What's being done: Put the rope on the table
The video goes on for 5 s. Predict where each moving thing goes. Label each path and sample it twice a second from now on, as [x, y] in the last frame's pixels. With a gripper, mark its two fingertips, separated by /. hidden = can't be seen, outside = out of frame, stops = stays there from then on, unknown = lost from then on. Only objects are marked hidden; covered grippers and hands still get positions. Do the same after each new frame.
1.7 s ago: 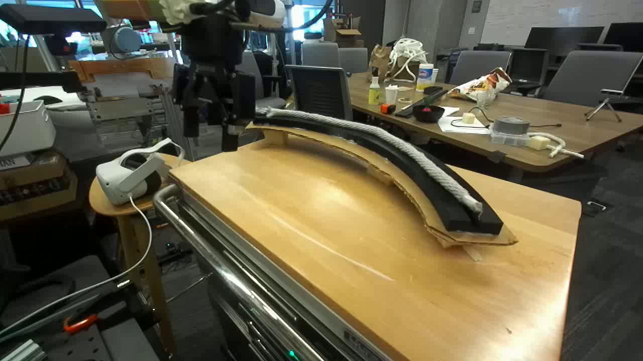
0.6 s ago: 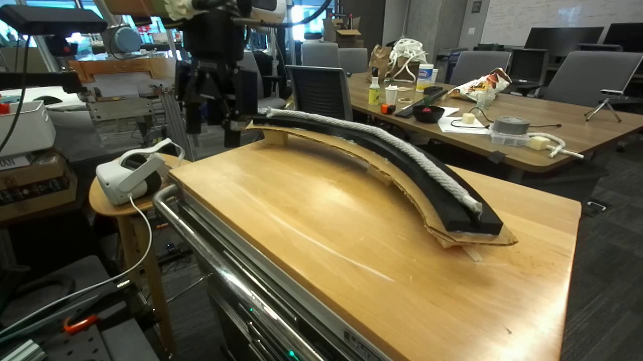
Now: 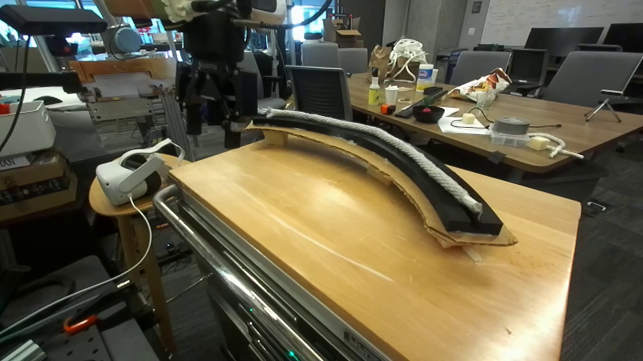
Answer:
gripper: [233, 148]/[196, 136] [269, 91]/[242, 84] [320, 40]/[292, 49] [323, 46]/[278, 60] [312, 53]/[265, 64] [321, 75]/[272, 76] [415, 113]/[354, 97] [405, 131]/[341, 117] [365, 95]/[264, 82] [385, 81]/[282, 75] [478, 47]/[375, 62]

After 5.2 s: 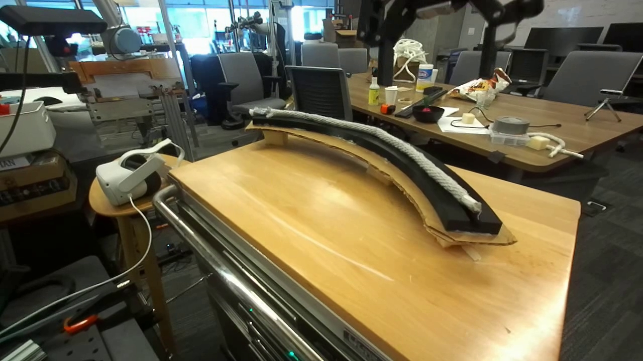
gripper: [487, 78]/[390, 86] [486, 94]/[392, 97] [482, 105]/[408, 109] [488, 141]/[425, 140] [510, 180]/[437, 177] [530, 190]/[449, 189] [476, 171]/[412, 177] [489, 186]/[422, 189] [492, 208]/[449, 207] [486, 205]/[462, 205] [502, 199]/[461, 200]

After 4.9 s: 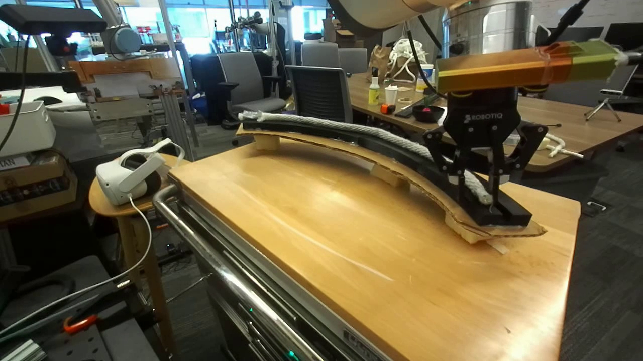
gripper: [493, 202]/[464, 202] [519, 187]/[452, 191] [499, 194]/[470, 196] [488, 197]/[478, 198] [455, 206]/[445, 205] [407, 218]/[392, 216] [480, 183]/[419, 186] [523, 147]/[444, 168] [534, 162]/[452, 184] [536, 190]/[459, 206] [519, 212]/[490, 217]

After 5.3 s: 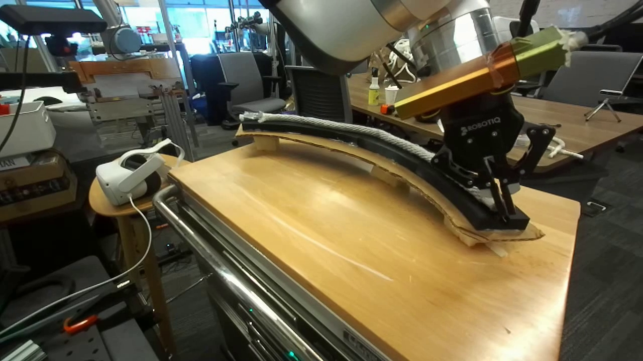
gripper: [512, 213]/[506, 214] [506, 208]/[498, 209] [481, 235]/[471, 235] [478, 228]/[436, 230] [519, 185]/[426, 207] [557, 124]/[446, 154] [499, 123]/[415, 146] [500, 116]/[426, 137] [505, 142]/[431, 158] [521, 167]/[453, 178] [515, 183]/[462, 187]

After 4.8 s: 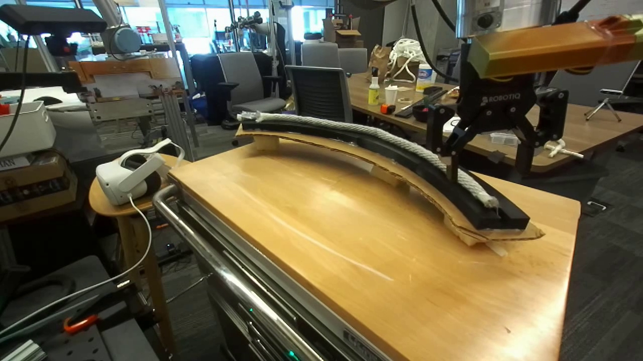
white rope: [401, 143] [401, 143] [402, 143] [403, 143] [392, 140] [364, 144] [350, 154] [362, 163] stops
gripper: [520, 176]/[455, 183] [517, 190]/[470, 192] [515, 202]/[477, 201] [499, 204]/[492, 204] [485, 192]/[477, 192] [403, 192]/[394, 191] [362, 246]/[354, 244] [423, 241]/[391, 238] [425, 202]/[356, 211] [380, 156]/[310, 172] [375, 142]/[312, 161]

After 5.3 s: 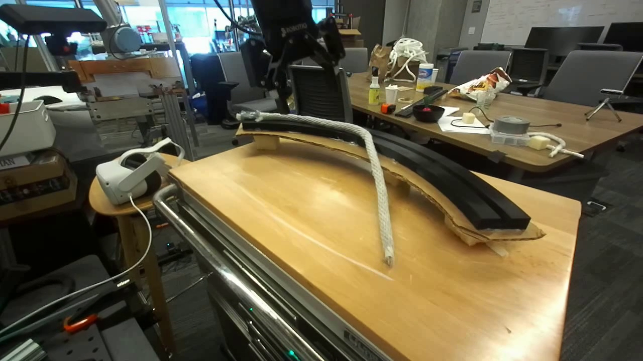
gripper: [334, 96]/[290, 116] [310, 78]/[272, 97] [312, 89]/[275, 108] [321, 87]/[297, 102] [310, 93]/[292, 104] [311, 110]/[294, 120] [294, 109]/[286, 115] [284, 97]/[273, 107] [274, 112]/[269, 117] [274, 118]/[273, 118] [267, 111]/[266, 111]

